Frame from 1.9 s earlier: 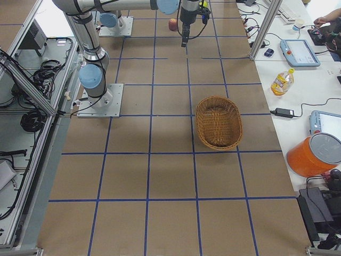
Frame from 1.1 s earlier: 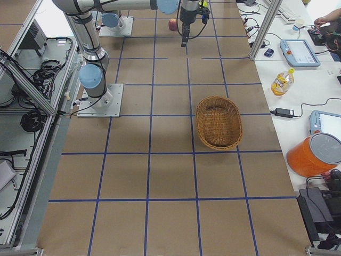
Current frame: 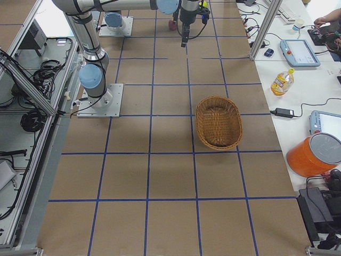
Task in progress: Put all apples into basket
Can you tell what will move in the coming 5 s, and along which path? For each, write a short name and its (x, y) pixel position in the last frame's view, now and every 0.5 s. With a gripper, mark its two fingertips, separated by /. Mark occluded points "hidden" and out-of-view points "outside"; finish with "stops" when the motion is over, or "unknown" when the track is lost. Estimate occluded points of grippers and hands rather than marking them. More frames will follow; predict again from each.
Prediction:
red apple: (173, 25) (174, 24) (175, 24) (185, 29) (194, 35) (191, 45) (189, 54) stops
robot's left gripper: (174, 18)/(174, 24) (174, 20)/(174, 27) (176, 21)/(176, 27) (184, 24)/(186, 29) (190, 39)/(194, 44) (187, 48)/(192, 54) (188, 39)/(194, 45) (191, 14)/(193, 21) outside/(183, 5) outside outside/(175, 2)
robot's right gripper: (184, 36)/(183, 47) (184, 36)/(183, 47) (183, 36)/(183, 47) (184, 36)/(184, 47) (186, 40)/(185, 51) (187, 41)/(186, 52) (188, 44)/(187, 55) (192, 44)/(190, 54) (195, 40)/(192, 49) (193, 42)/(189, 50) (192, 44)/(188, 52)

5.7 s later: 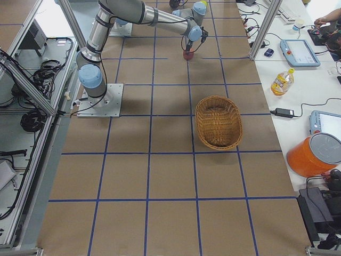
red apple: (189, 54) (191, 54) (192, 55) (195, 64) (201, 99) (208, 121) (213, 129) (214, 132) (216, 135) stops
dark purple-red apple: (174, 3) (176, 4) (177, 5) (179, 10) (185, 30) (187, 44) (187, 50) (187, 51) stops
robot's left gripper: (179, 3)/(172, 7) (178, 2)/(173, 6) (181, 2)/(177, 7) (184, 11)/(181, 16) (189, 26)/(188, 32) (190, 44)/(190, 50) (189, 49)/(188, 55) (188, 48)/(188, 55) (193, 38)/(193, 45) (197, 15)/(197, 21) outside/(202, 5)
robot's right gripper: (190, 47)/(187, 54) (190, 49)/(187, 55) (193, 46)/(190, 53) (198, 59)/(195, 67) (201, 90)/(201, 99) (209, 119)/(210, 129) (214, 126)/(216, 136) (215, 128)/(217, 138) (215, 123)/(217, 135) (210, 87)/(209, 99) (203, 54)/(202, 64)

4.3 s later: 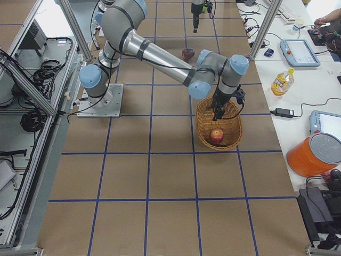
dark purple-red apple: (188, 54) (188, 54) (188, 54) (188, 54) (188, 54) (188, 54) (190, 54) (195, 53) (200, 71) (205, 92) (209, 103)
robot's left gripper: (195, 25)/(195, 32) (200, 5)/(200, 11) outside/(204, 1) outside/(203, 6) (204, 1)/(203, 8) (203, 2)/(202, 8) (203, 2)/(202, 8) (203, 1)/(202, 7) (203, 1)/(202, 7) outside/(203, 5) outside/(202, 4)
robot's right gripper: (213, 107)/(214, 120) (207, 67)/(205, 77) (199, 45)/(199, 54) (193, 40)/(193, 49) (190, 43)/(190, 51) (188, 47)/(189, 55) (188, 50)/(188, 58) (193, 48)/(193, 56) (203, 65)/(200, 74) (206, 90)/(204, 100) (210, 110)/(208, 120)

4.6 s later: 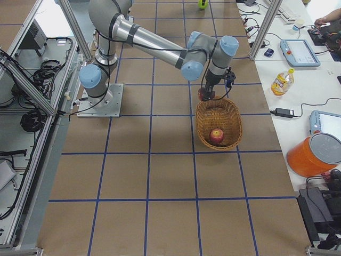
dark purple-red apple: (206, 94) (210, 104) (213, 113) (216, 121) stops
green apple: (203, 4) (204, 4) (204, 3) (204, 6) (204, 16) (203, 26) (199, 36) (193, 46) (189, 53) stops
robot's left gripper: outside/(203, 5) outside/(202, 4) outside/(203, 5) (206, 2)/(205, 7) (205, 10)/(206, 15) (202, 23)/(206, 30) (194, 39)/(198, 47) (187, 47)/(191, 55) (189, 38)/(192, 45) (187, 11)/(189, 17) outside
robot's right gripper: (206, 93)/(205, 103) (210, 110)/(209, 121) (214, 115)/(213, 125) (217, 117)/(215, 127) (218, 116)/(217, 127) (215, 108)/(214, 120) (209, 93)/(207, 105) (207, 77)/(205, 89) (205, 68)/(204, 79) (202, 53)/(200, 63) (197, 43)/(194, 52)

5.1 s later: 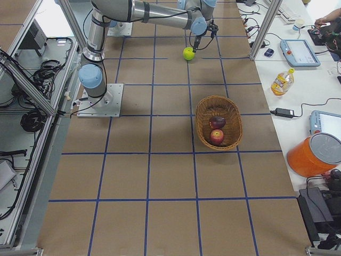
green apple: (189, 53) (189, 53) (189, 53) (192, 50) (195, 48) (201, 63) (207, 82) (212, 95) (213, 100) (212, 105) (209, 110)
robot's right gripper: (196, 42)/(193, 51) (193, 44)/(191, 52) (191, 48)/(189, 56) (190, 49)/(188, 57) (194, 47)/(192, 55) (205, 50)/(203, 58) (212, 76)/(212, 86) (214, 93)/(215, 103) (215, 98)/(215, 108) (213, 101)/(214, 112) (213, 101)/(213, 113)

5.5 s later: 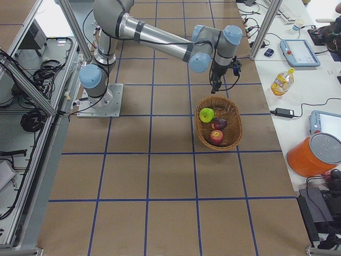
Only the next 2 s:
robot's right gripper: (212, 84)/(213, 96) (207, 57)/(207, 67) (191, 38)/(191, 48) (186, 36)/(185, 46) (178, 36)/(178, 46)

